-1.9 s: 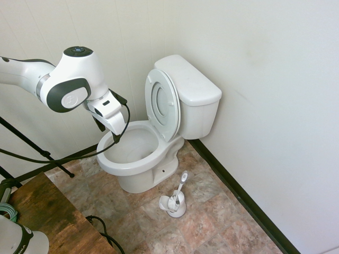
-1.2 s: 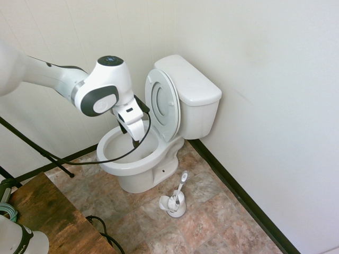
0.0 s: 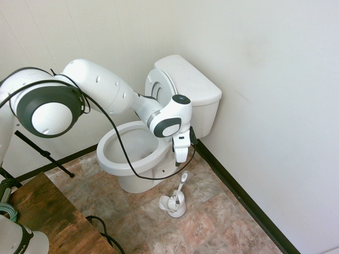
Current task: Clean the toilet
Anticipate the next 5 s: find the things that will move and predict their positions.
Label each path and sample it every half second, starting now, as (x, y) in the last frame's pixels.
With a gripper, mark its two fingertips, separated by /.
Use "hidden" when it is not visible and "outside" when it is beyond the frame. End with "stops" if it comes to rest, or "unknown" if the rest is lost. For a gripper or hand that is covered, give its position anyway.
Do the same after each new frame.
white toilet brush: (177, 192) (177, 192) (177, 192) (177, 192) (177, 192) (177, 192) (177, 192) (177, 194) (176, 195) (175, 203) (168, 189)
robot gripper: (177, 166)/(174, 151) (183, 176)/(181, 162) (185, 182)/(184, 168) (185, 184)/(184, 170) (185, 182)/(184, 172) (184, 180)/(184, 174) (184, 179)/(183, 176) (184, 182)/(182, 179) (179, 186)/(177, 182) (175, 184)/(173, 180) (163, 171)/(161, 167)

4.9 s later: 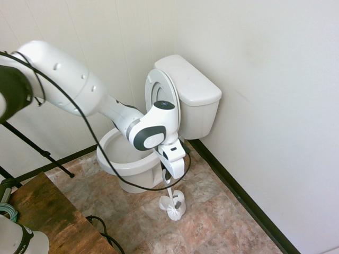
white toilet brush: (171, 197) (158, 168) (138, 137) (132, 123) (138, 124) (143, 128) (142, 133) (136, 140) (133, 146) (147, 142) (147, 136)
robot gripper: (167, 179)/(165, 176) (152, 147)/(150, 143) (129, 115)/(127, 112) (126, 105)/(124, 102) (133, 107)/(131, 104) (138, 111)/(136, 109) (137, 116)/(135, 114) (129, 125)/(127, 123) (126, 133)/(124, 130) (147, 131)/(145, 129) (145, 123)/(144, 121)

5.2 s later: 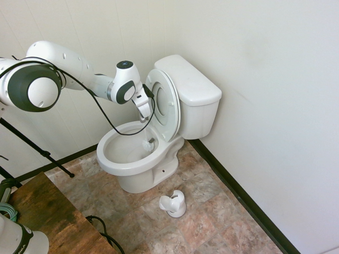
white toilet brush: (146, 134) (148, 130) (151, 127) (159, 137) (172, 157) (178, 172) (176, 180) (177, 183) (176, 185) (172, 184) (169, 187)
robot gripper: (144, 120)/(142, 117) (145, 114)/(144, 112) (146, 109)/(145, 106) (156, 119)/(155, 117) (171, 141)/(169, 138) (179, 158)/(177, 155) (179, 169)/(177, 166) (179, 172)/(178, 168) (174, 174)/(173, 171) (169, 175)/(167, 172) (167, 176)/(166, 173)

